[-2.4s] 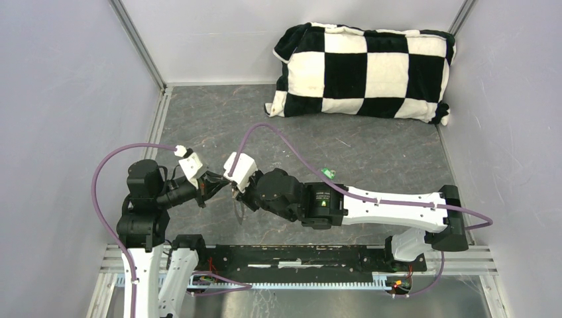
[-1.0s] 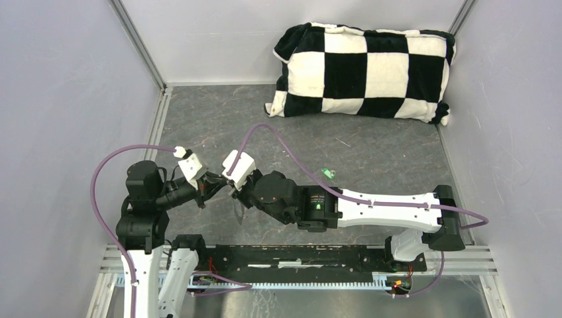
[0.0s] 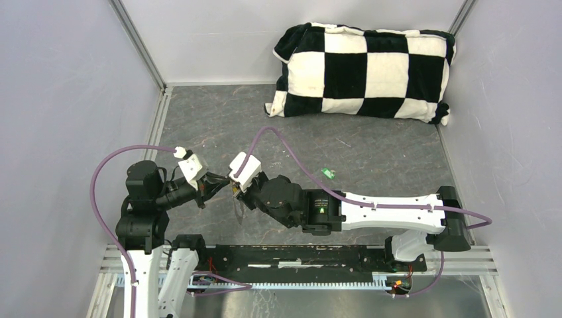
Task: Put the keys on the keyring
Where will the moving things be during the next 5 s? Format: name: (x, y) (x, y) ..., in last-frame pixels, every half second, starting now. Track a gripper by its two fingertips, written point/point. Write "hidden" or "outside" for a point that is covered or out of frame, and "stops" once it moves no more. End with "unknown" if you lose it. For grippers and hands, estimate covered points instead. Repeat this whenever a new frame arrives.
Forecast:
large flat metal keyring: (239, 204) (241, 204) (245, 206) (247, 214) (249, 216) (252, 219) stops
robot's left gripper: (230, 179)/(230, 179) (231, 179)/(231, 179) (231, 180)/(231, 180) (231, 181)/(231, 182) (227, 182)/(232, 200) (217, 169)/(228, 191) (204, 163)/(220, 182) (201, 158)/(219, 177) stops
robot's right gripper: (233, 177)/(233, 177) (235, 176)/(235, 176) (241, 172)/(241, 172) (260, 171)/(260, 171) (316, 201)/(316, 201) (250, 198)/(257, 182) (230, 205)/(233, 193) (226, 196)/(229, 187) (228, 200)/(231, 189) (231, 204)/(234, 192) (229, 201)/(230, 196)

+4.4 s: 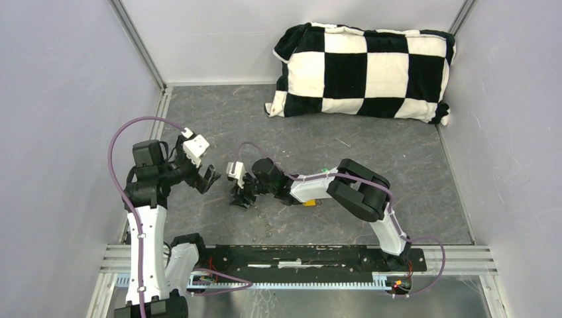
large flat metal keyring: (256, 218) (255, 218) (252, 217) (257, 207) (259, 202) (247, 201) (248, 207) (248, 209) (243, 216) (246, 217) (251, 216)
robot's left gripper: (202, 155)/(219, 174) (202, 155)/(220, 174) (202, 154)/(219, 173) (213, 167)/(226, 189) (233, 173)/(238, 197) (241, 175)/(243, 199) (237, 176)/(240, 198) (236, 178)/(238, 198) (236, 184)/(238, 201) (241, 191)/(241, 204) (240, 192)/(241, 203)
robot's right gripper: (230, 202)/(233, 190) (229, 202)/(230, 195) (231, 198)/(231, 198) (240, 188)/(240, 188) (244, 179)/(244, 179) (237, 180)/(237, 180) (241, 191)/(241, 191) (244, 192)/(244, 192) (245, 196)/(245, 196) (238, 195)/(238, 195) (233, 193)/(233, 193)

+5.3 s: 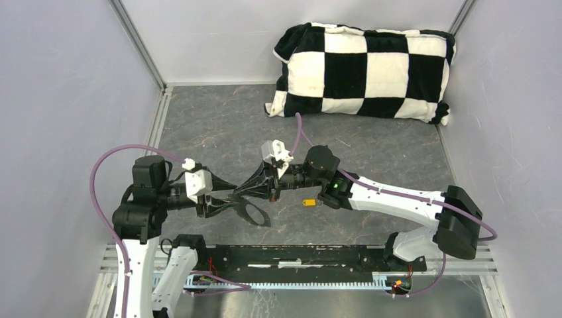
large flat metal keyring: (250, 211) (245, 197) (248, 204) (251, 210) (254, 206) (253, 206) (252, 212) (249, 214) (251, 209) (249, 204) (244, 186)
robot's left gripper: (237, 187)/(239, 202) (229, 178)/(236, 197) (239, 187)/(240, 197) (239, 187)/(241, 203) (240, 203)/(240, 203) (238, 203)/(238, 203) (237, 199)/(237, 204) (231, 178)/(236, 197) (235, 186)/(237, 196) (233, 179)/(238, 207) (230, 170)/(241, 197)
robot's right gripper: (234, 192)/(234, 192) (237, 189)/(237, 189) (237, 191)/(237, 191) (235, 197)/(235, 197) (235, 200)/(235, 198) (241, 204)/(240, 201) (240, 200)/(240, 200) (243, 194)/(243, 194) (240, 192)/(240, 192) (240, 186)/(240, 186) (237, 157)/(237, 157)

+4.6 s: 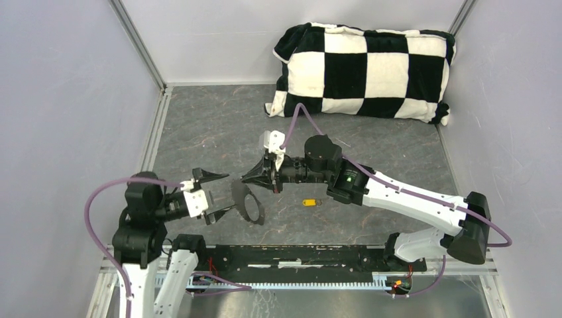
large flat metal keyring: (248, 202) (243, 180) (248, 185) (247, 185) (246, 185) (241, 186) (239, 186) (239, 184) (240, 186) (243, 194) (242, 201)
robot's left gripper: (229, 176)/(238, 202) (232, 167)/(243, 192) (232, 160)/(243, 178) (225, 157)/(235, 172) (231, 162)/(243, 183) (230, 163)/(240, 177) (228, 170)/(228, 170) (222, 168)/(222, 168) (221, 171)/(221, 171) (225, 167)/(232, 183) (233, 189)/(235, 197)
robot's right gripper: (242, 177)/(242, 177) (237, 157)/(237, 157) (233, 157)/(233, 157) (234, 155)/(234, 155) (233, 158)/(233, 158) (230, 161)/(230, 161) (231, 161)/(231, 161) (232, 161)/(232, 161) (233, 164)/(233, 164) (242, 180)/(242, 180) (242, 182)/(242, 182)

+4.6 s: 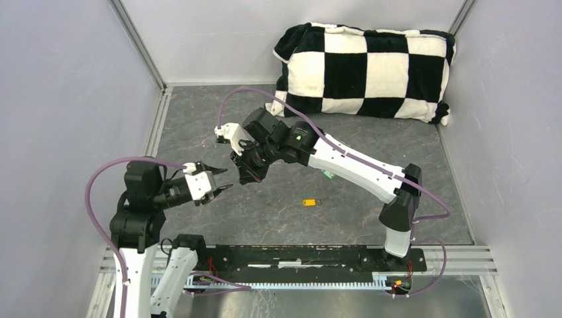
large flat metal keyring: (243, 197) (242, 203) (240, 209) (237, 216) (239, 220) (246, 220) (250, 217) stops
robot's left gripper: (228, 170)/(233, 183) (234, 190)/(235, 199) (235, 188)/(237, 194) (236, 191)/(236, 194) (236, 197)/(236, 197) (238, 202)/(238, 202) (240, 194)/(240, 194) (241, 193)/(241, 193) (241, 192)/(241, 192) (237, 183)/(240, 199) (236, 188)/(237, 196)
robot's right gripper: (241, 181)/(241, 181) (239, 181)/(239, 181) (236, 187)/(236, 187) (233, 193)/(233, 193) (234, 199)/(234, 199) (234, 198)/(234, 198) (256, 206)/(253, 191) (246, 194)/(244, 180) (241, 193)/(241, 191) (243, 187)/(243, 187) (246, 193)/(246, 193)

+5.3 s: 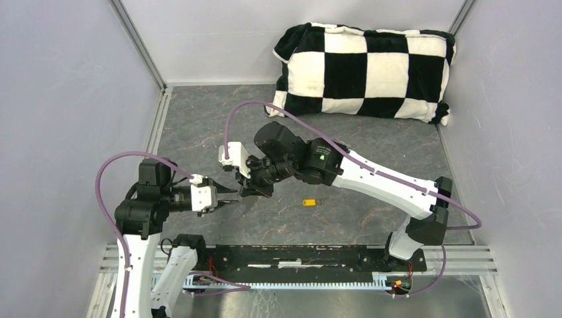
large flat metal keyring: (245, 216) (246, 219) (246, 219) (247, 216) (249, 214) (249, 215) (249, 214) (256, 215) (250, 217) stops
robot's left gripper: (238, 192)/(238, 199) (239, 198)/(239, 198) (242, 201)/(242, 201) (244, 199)/(244, 199) (243, 197)/(243, 197) (243, 198)/(243, 198) (242, 196)/(242, 200) (243, 193)/(243, 201) (243, 196)/(243, 203) (243, 198)/(243, 200) (244, 204)/(244, 204)
robot's right gripper: (241, 194)/(241, 194) (237, 198)/(237, 198) (257, 209)/(256, 196) (257, 207)/(257, 193) (249, 206)/(248, 195) (244, 198)/(244, 198) (249, 194)/(249, 194) (249, 195)/(249, 195) (244, 196)/(244, 196) (242, 198)/(242, 198) (256, 209)/(256, 196)

